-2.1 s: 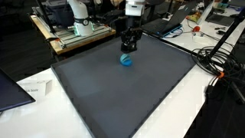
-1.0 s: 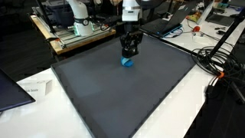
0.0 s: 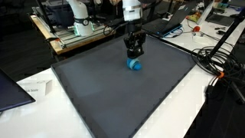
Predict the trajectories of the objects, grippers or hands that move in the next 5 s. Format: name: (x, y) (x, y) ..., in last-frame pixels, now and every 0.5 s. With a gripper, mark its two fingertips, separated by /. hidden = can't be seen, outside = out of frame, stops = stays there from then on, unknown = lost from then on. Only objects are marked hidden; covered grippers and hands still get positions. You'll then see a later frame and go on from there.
teal measuring scoop: (134, 62) (137, 60) (140, 56) (143, 50) (144, 47) (148, 43) (153, 40) (155, 40) (155, 41) (154, 48) (156, 51)
blue modelling dough: (134, 64) (136, 62) (139, 60) (142, 59) stops
gripper: (133, 55)/(139, 52) (134, 53)/(138, 50) (137, 48)/(141, 44) (139, 42)/(143, 37) (139, 40)/(143, 35) (144, 32)/(149, 29) (146, 25)/(153, 22) (151, 26)/(157, 24) (151, 27)/(156, 25) (150, 35)/(156, 33) (151, 39)/(159, 37)

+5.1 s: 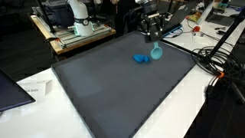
teal measuring scoop: (156, 51) (153, 54) (148, 56) (147, 56) (146, 57) (145, 59) (143, 61) (141, 60) (140, 59) (137, 59) (138, 57)
gripper: (151, 39)/(159, 37) (148, 41)/(157, 39) (144, 43)/(153, 42) (145, 41)/(153, 41) (144, 43)/(152, 44) (144, 46)/(151, 47) (142, 48)/(149, 49) (141, 46)/(148, 47) (140, 46)/(147, 47) (137, 45)/(145, 47) (138, 44)/(145, 46)

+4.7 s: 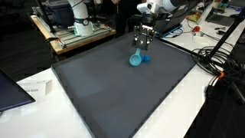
teal measuring scoop: (136, 58) (138, 56) (140, 56) (140, 55) (144, 54) (143, 54) (144, 53) (143, 53) (143, 53) (141, 54) (140, 55)
gripper: (136, 45)/(144, 47) (138, 43)/(146, 45) (138, 42)/(147, 43) (138, 42)/(147, 43) (142, 41)/(150, 41) (140, 43)/(148, 44) (140, 42)/(148, 43) (139, 42)/(147, 43) (139, 42)/(147, 43) (137, 44)/(145, 45) (135, 45)/(143, 46)

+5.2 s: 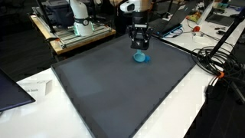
teal measuring scoop: (139, 56) (141, 54) (141, 54) (141, 54) (141, 55) (141, 56) (141, 56) (142, 56) (143, 56) (144, 54) (145, 52)
gripper: (135, 45)/(143, 47) (135, 45)/(143, 46) (135, 45)/(143, 46) (134, 46)/(142, 47) (133, 47)/(141, 48) (133, 48)/(140, 49) (134, 48)/(142, 49) (134, 48)/(142, 49) (134, 49)/(142, 50) (134, 49)/(142, 50) (139, 42)/(146, 44)

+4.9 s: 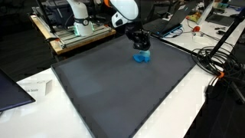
teal measuring scoop: (145, 53) (147, 49) (150, 45) (151, 45) (150, 45) (148, 43) (142, 46) (138, 50) (137, 52) stops
gripper: (137, 46)/(144, 47) (145, 36)/(151, 38) (143, 37)/(148, 40) (142, 37)/(146, 40) (141, 37)/(146, 41) (143, 31)/(147, 34) (138, 33)/(142, 36) (135, 38)/(138, 41) (134, 40)/(137, 43) (134, 40)/(137, 43) (136, 41)/(140, 44)

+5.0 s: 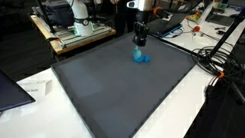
gripper: (136, 41)/(140, 44) (136, 42)/(140, 45) (136, 43)/(139, 46) (135, 45)/(139, 48) (135, 45)/(139, 48) (134, 47)/(138, 51) (134, 47)/(138, 51) (136, 45)/(140, 49) (138, 42)/(143, 46) (139, 41)/(144, 44) (140, 36)/(145, 40)

